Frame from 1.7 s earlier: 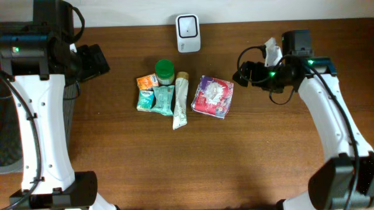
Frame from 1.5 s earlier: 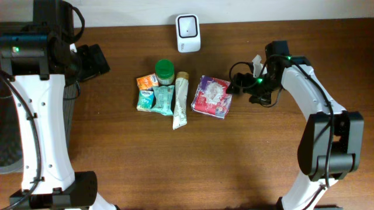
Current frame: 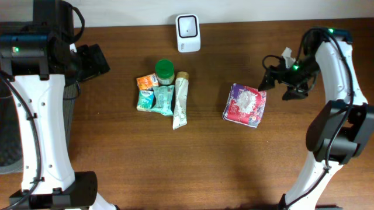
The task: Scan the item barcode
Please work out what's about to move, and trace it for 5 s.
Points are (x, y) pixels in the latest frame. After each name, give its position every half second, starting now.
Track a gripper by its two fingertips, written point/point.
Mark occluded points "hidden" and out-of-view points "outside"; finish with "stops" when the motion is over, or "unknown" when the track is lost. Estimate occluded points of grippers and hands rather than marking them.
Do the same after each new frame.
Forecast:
red and purple packet: (245, 105) (246, 100) (240, 105) (220, 102) (208, 100) (209, 92) (211, 86) (213, 94) (215, 100) (216, 103) (213, 104)
right gripper: (259, 89)/(283, 99) (257, 98)/(267, 102) (235, 106)/(243, 105) (228, 108)/(234, 111) (220, 110)/(227, 114) (215, 99)/(230, 105) (218, 87)/(237, 96) (222, 99)/(233, 104) (223, 105)/(232, 108) (224, 92)/(242, 95) (236, 90)/(242, 93)

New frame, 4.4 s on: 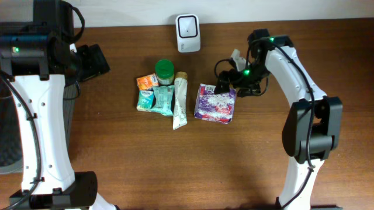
red and purple packet: (216, 103) (214, 103) (209, 104) (209, 104) (209, 104) (208, 104) (205, 98) (194, 79) (192, 71) (191, 70) (186, 71)
right gripper: (215, 92)/(238, 96) (244, 91)/(249, 94) (218, 88)/(231, 92) (235, 90)/(259, 97) (217, 102)/(233, 111) (208, 103)/(223, 110) (210, 101)/(215, 104) (200, 83)/(204, 86) (199, 75)/(203, 78) (199, 73)/(203, 77) (195, 74)/(200, 78)

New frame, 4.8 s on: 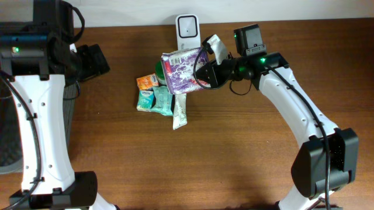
red and purple packet: (186, 71) (186, 71) (186, 71) (186, 71) (191, 72) (210, 83) (232, 107) (213, 97) (207, 65) (198, 25) (195, 19)
right gripper: (195, 74)/(200, 78) (195, 74)/(200, 78) (195, 74)/(200, 78) (195, 74)/(200, 78) (199, 76)/(204, 79) (214, 85)/(219, 88) (228, 105)/(239, 105) (228, 92)/(247, 96) (217, 69)/(225, 72) (201, 36)/(204, 40) (196, 30)/(199, 34)

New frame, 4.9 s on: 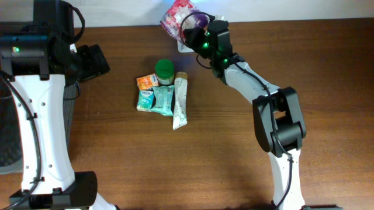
red and purple packet: (183, 20) (240, 12) (338, 66) (342, 72) stops
white tube with gold cap: (181, 100) (181, 100) (181, 100) (181, 100) (183, 102) (186, 103) (189, 104) (190, 87) (191, 76) stops
right gripper: (184, 32)/(188, 36) (243, 20)/(247, 24) (341, 56)/(345, 62) (306, 42)/(324, 67) (266, 63)/(281, 80) (226, 84)/(238, 93) (186, 105)/(195, 106) (188, 88)/(194, 90) (189, 78)/(193, 81) stops

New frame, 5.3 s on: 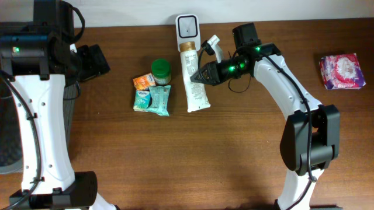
white tube with gold cap: (193, 77) (242, 107) (229, 108) (208, 63) (213, 84) (211, 84) (205, 73) (202, 36) (275, 53) (309, 63) (317, 69)
right gripper: (191, 78)/(195, 81) (234, 107)/(244, 106) (223, 104)/(239, 104) (207, 64)/(216, 64) (211, 83)/(220, 83) (207, 82)/(216, 82) (201, 72)/(209, 72) (199, 44)/(206, 44) (271, 53)/(278, 54) (259, 65)/(268, 67) (192, 79)/(202, 83)

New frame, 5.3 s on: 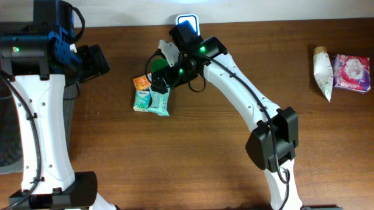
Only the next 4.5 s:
mint green wipes pouch: (159, 100) (160, 102) (187, 98) (195, 100) (194, 92) (192, 72) stops
right gripper: (151, 88)/(162, 93) (157, 101)/(166, 103) (189, 97)/(199, 97) (195, 91)/(215, 95) (192, 84)/(205, 91) (192, 66)/(198, 70) (190, 68)/(194, 71) (193, 67)/(197, 70) stops

